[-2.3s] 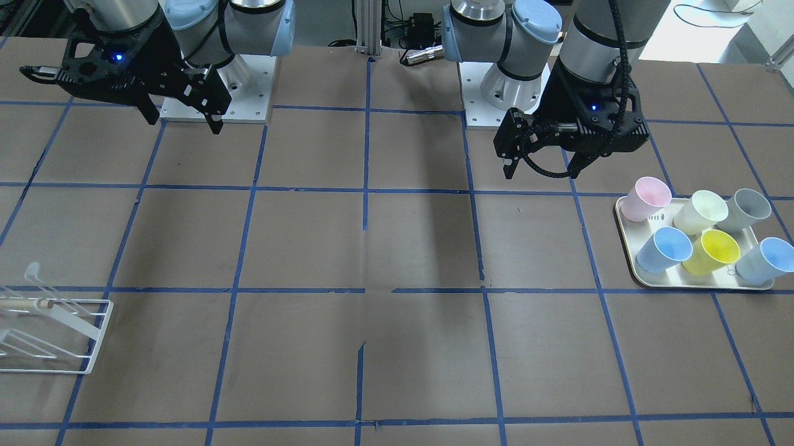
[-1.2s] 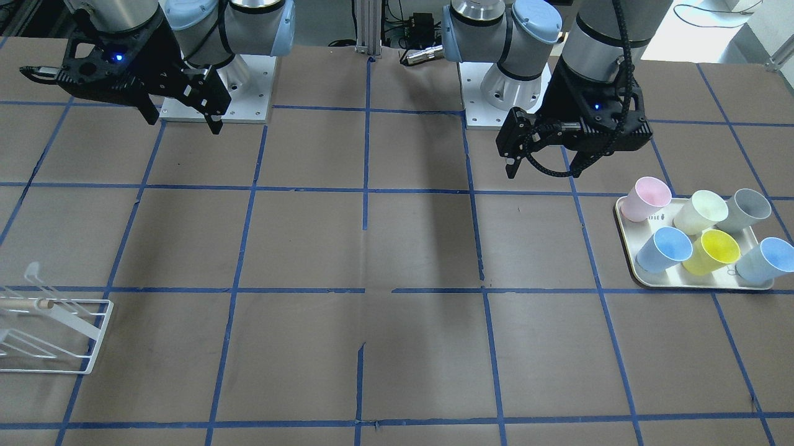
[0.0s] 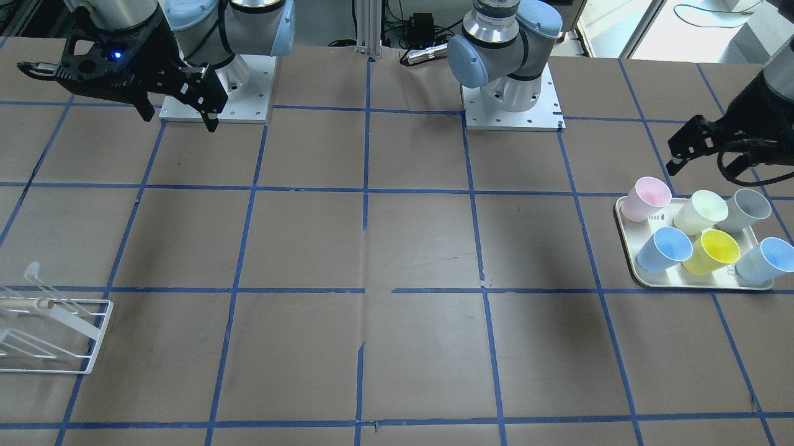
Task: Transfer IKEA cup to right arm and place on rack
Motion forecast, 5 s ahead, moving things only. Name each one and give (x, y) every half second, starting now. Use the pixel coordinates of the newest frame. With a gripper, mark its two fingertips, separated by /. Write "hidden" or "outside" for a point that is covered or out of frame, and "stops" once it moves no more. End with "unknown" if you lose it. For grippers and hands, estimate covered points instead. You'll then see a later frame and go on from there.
white plastic cup: (700, 212) (700, 212) (700, 212) (700, 212) (700, 212) (700, 212) (700, 212) (701, 207) (704, 194) (692, 177) (660, 156)
robot's left gripper: (731, 178)/(678, 173) (773, 200)/(722, 186) (768, 215)/(723, 194) (751, 218)/(714, 195) (744, 216)/(710, 193) (735, 218)/(706, 198) (724, 218)/(706, 205) (715, 216)/(708, 211) (716, 210)/(715, 210) (725, 180)/(724, 179) (689, 156)/(689, 155)
robot's right gripper: (213, 127)/(156, 118) (215, 128)/(158, 119) (231, 126)/(176, 120) (244, 125)/(190, 123) (273, 122)/(223, 128) (306, 114)/(261, 129) (311, 108)/(274, 131) (329, 86)/(304, 118) (345, 69)/(337, 108) (344, 50)/(348, 92) (346, 53)/(352, 94)

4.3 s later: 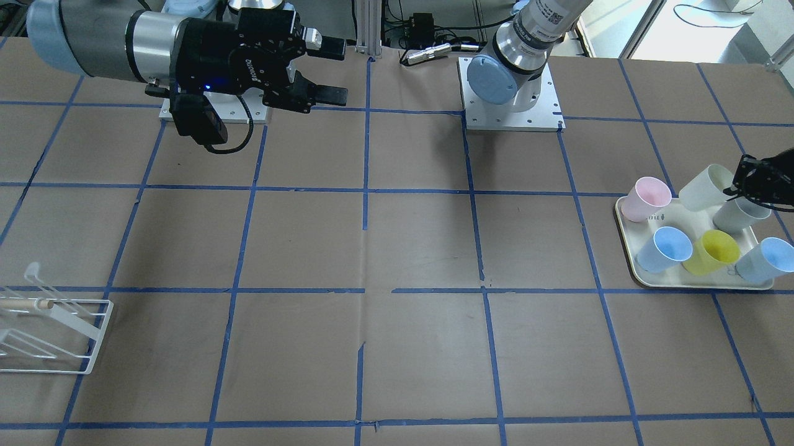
white plastic cup: (706, 187) (674, 166) (643, 144) (594, 127) (540, 111) (484, 94) (439, 76) (414, 67) stops
robot's left gripper: (723, 197)/(722, 197) (710, 163)/(709, 162) (659, 154)/(659, 153) (599, 147)/(599, 146) (545, 131)/(546, 130) (480, 113)/(480, 112) (444, 94)/(444, 93) (421, 85)/(421, 84) (417, 88)/(417, 86) (417, 87)/(417, 86) (418, 94)/(418, 74)
robot's right gripper: (345, 54)/(346, 96) (344, 51)/(350, 92) (346, 56)/(352, 102) (351, 67)/(356, 110) (362, 70)/(367, 111) (368, 66)/(374, 108) (379, 66)/(383, 106) (382, 62)/(387, 102) (390, 58)/(394, 95) (395, 61)/(397, 90) (397, 62)/(399, 86)

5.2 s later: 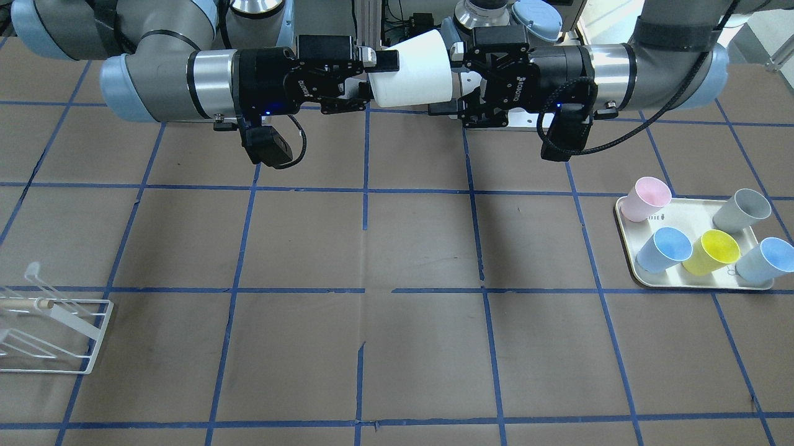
white plastic cup: (411, 69) (385, 68) (349, 93) (306, 133) (264, 173) (205, 184) (133, 173) (89, 190) (60, 221) (30, 252) (30, 261)
robot's left gripper: (424, 102)/(424, 63) (442, 101)/(443, 52) (484, 94)/(469, 57) (535, 140)/(496, 128) (540, 175)/(488, 178) (551, 178)/(494, 180) (556, 182)/(497, 182) (557, 183)/(498, 182) (550, 183)/(491, 183) (542, 174)/(484, 175) (544, 172)/(486, 173)
robot's right gripper: (397, 61)/(399, 85) (385, 58)/(390, 83) (335, 64)/(349, 91) (320, 130)/(320, 148) (286, 178)/(269, 181) (213, 165)/(181, 159) (134, 162)/(90, 156) (75, 186)/(28, 185) (50, 218)/(4, 219) (43, 242)/outside (45, 248)/outside

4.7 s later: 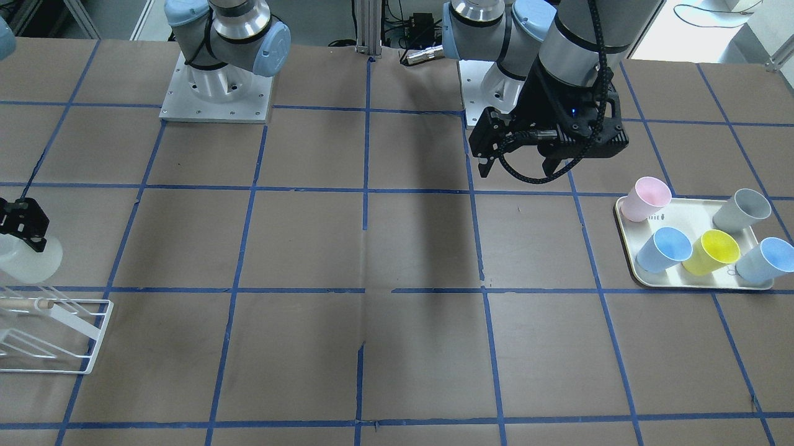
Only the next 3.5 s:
white plastic cup: (27, 256) (31, 264) (35, 270) (37, 272) (39, 274) (45, 275) stops
robot's right gripper: (43, 244)/outside (46, 251)/(1, 252) (53, 259)/(10, 261) (54, 264)/(12, 266) (57, 266)/(15, 268) (56, 262)/outside (63, 209)/(3, 209) (160, 153)/(101, 153)

